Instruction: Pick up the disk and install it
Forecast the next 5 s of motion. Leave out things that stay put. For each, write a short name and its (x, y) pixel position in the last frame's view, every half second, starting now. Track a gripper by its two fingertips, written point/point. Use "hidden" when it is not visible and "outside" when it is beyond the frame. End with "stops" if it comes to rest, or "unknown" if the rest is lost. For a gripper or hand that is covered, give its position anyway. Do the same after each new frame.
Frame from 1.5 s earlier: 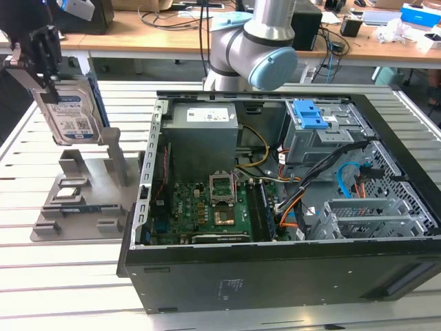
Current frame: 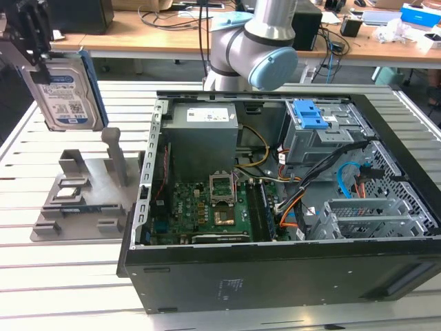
hard disk in blue caddy: (65, 92) (63, 87) (61, 83) (60, 78) (57, 73) (55, 67) (54, 62) (52, 58) (51, 54) (49, 51) (48, 47)
gripper: (49, 73)/(43, 82) (47, 68)/(41, 77) (44, 62)/(38, 71) (42, 56)/(35, 64) (39, 50)/(33, 59) (37, 44)/(30, 52) (34, 39)/(27, 47) (33, 35)/(25, 43) (31, 30)/(24, 38) (29, 27)/(22, 34) (27, 22)/(20, 30)

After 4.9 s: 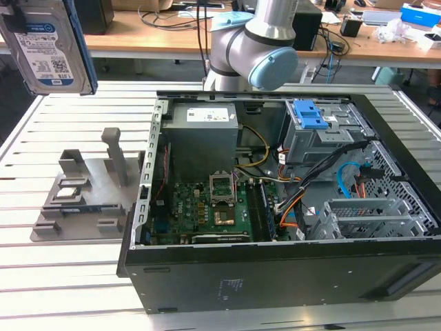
hard disk in blue caddy: (48, 48) (47, 44) (46, 41) (44, 37) (43, 34) (43, 31) (42, 29) (41, 28) (40, 24) (39, 23) (39, 21)
gripper: (28, 23)/(20, 31) (26, 18)/(18, 26) (24, 13)/(15, 20) (20, 5)/(12, 12) outside/(9, 5) outside outside outside outside outside outside

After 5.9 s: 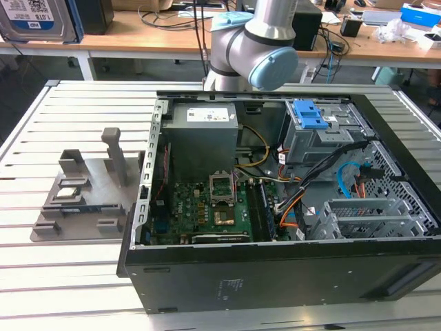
hard disk in blue caddy: (38, 18) (48, 18) (63, 18) (74, 18) (83, 18) (101, 18) (119, 19) (133, 19) (145, 19) (157, 19) (173, 19)

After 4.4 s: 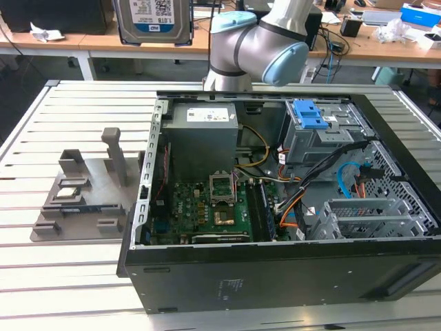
hard disk in blue caddy: (154, 19) (170, 19) (184, 19) (199, 19) (211, 19) (224, 19) (238, 19) (253, 20) (268, 20) (282, 20) (295, 20)

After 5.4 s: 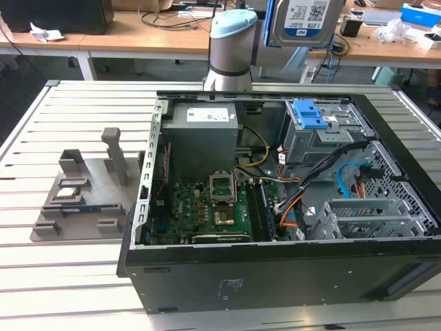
hard disk in blue caddy: (305, 20) (319, 20) (328, 21) (329, 21) (330, 21) (332, 22) (333, 23) (335, 23) (337, 24) (339, 25) (341, 26)

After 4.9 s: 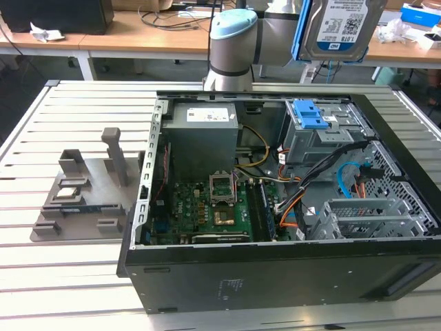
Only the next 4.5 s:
hard disk in blue caddy: (340, 26) (341, 26) (343, 27) (344, 28) (346, 28) (347, 29) (349, 30) (353, 32) (360, 35) (363, 37)

